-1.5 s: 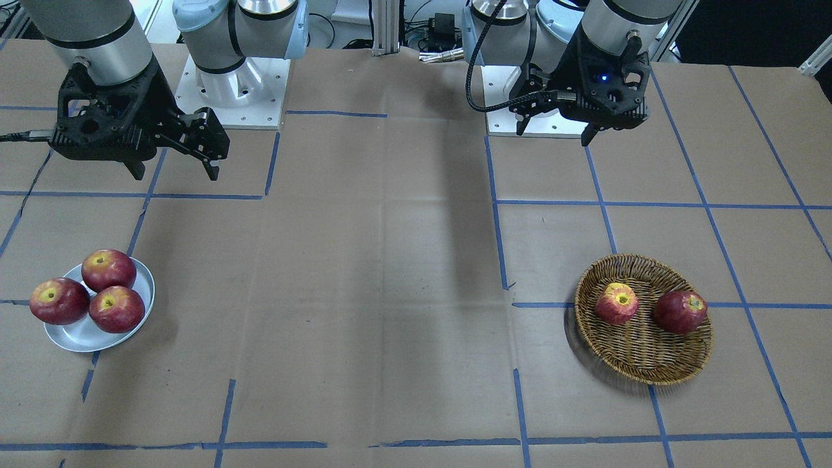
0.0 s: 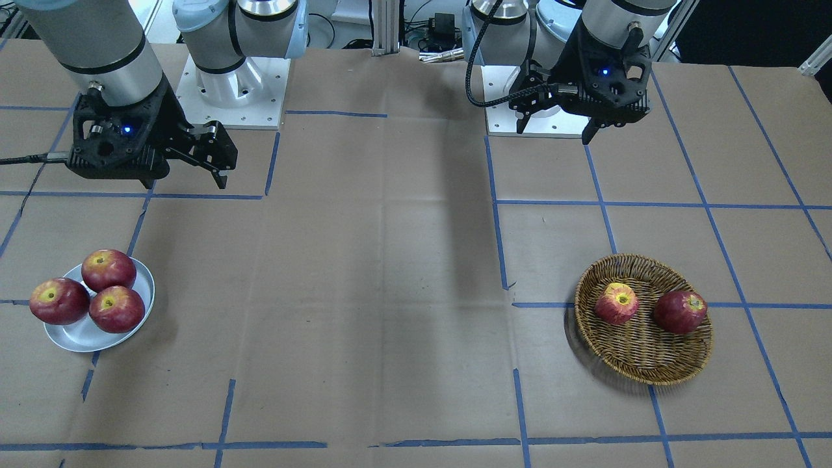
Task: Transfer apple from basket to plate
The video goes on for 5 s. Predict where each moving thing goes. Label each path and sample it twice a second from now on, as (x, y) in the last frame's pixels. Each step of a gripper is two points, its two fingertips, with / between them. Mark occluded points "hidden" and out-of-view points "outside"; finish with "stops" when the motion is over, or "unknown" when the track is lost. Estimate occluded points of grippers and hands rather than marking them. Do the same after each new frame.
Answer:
red-yellow apple: (616, 303) (616, 303) (616, 303) (616, 303) (616, 303) (622, 305) (631, 308) (573, 307) (477, 303) (394, 299) (388, 299)
robot's left gripper: (581, 141)/(521, 131) (587, 150)/(528, 139) (629, 207)/(575, 196) (644, 267)/(594, 254) (643, 298)/(596, 285) (638, 308)/(594, 296) (635, 309)/(607, 302) (632, 300)/(599, 294) (506, 288)/(476, 285) (407, 300)/(380, 298) (394, 298)/(366, 296)

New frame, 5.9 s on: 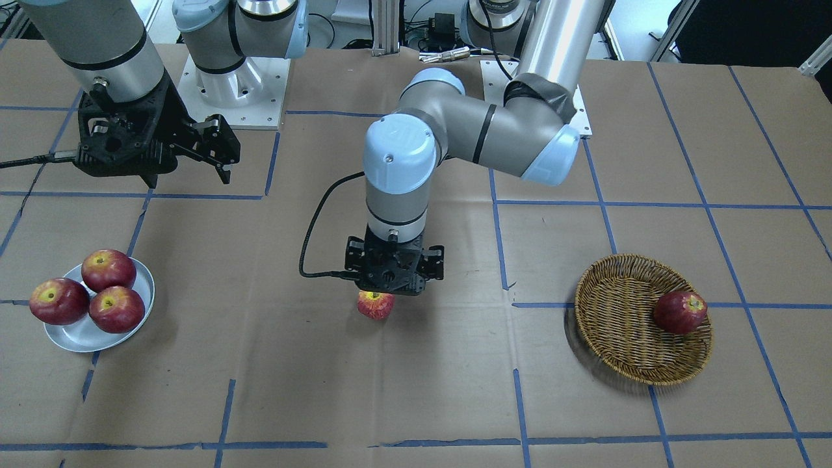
red-yellow apple: (376, 299) (376, 299) (376, 299) (376, 299) (376, 299) (376, 299) (376, 299) (376, 299) (366, 299) (317, 296) (212, 282)
robot's left gripper: (418, 286)/(367, 280) (495, 249)/(438, 244) (587, 187)/(526, 184) (622, 158)/(561, 155) (635, 142)/(573, 139) stops
robot's right gripper: (225, 179)/(159, 182) (226, 181)/(160, 184) (254, 189)/(189, 190) (309, 213)/(248, 214) (371, 256)/(316, 256) (400, 286)/(351, 287) (405, 295)/(358, 297) (399, 295)/(356, 297) (390, 302)/(362, 303) (340, 291)/(307, 293) (216, 261)/(180, 267)

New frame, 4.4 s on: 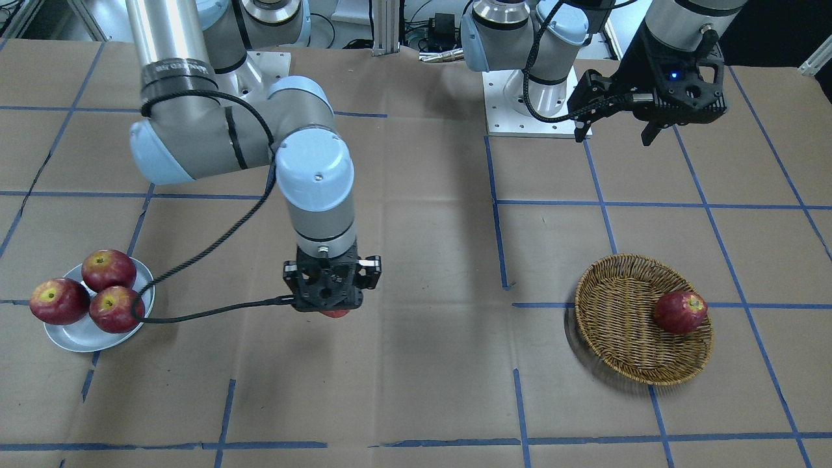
red-yellow apple: (333, 298) (228, 284) (124, 271) (70, 271) (65, 280) (63, 283) (62, 284) (70, 282) stops
robot's left gripper: (641, 142)/(580, 138) (639, 144)/(578, 141) (637, 147)/(577, 143) (632, 146)/(571, 142) (607, 148)/(547, 142) (590, 145)/(529, 140) (585, 149)/(526, 143) stops
robot's right gripper: (355, 294)/(324, 296) (234, 266)/(199, 271) (130, 252)/(93, 260) (94, 268)/(58, 277) (93, 277)/(59, 287) (85, 279)/(50, 287) (90, 280)/(55, 289) (96, 275)/(40, 290) (102, 243)/(36, 260) (179, 188)/(115, 198) (235, 161)/(171, 166)

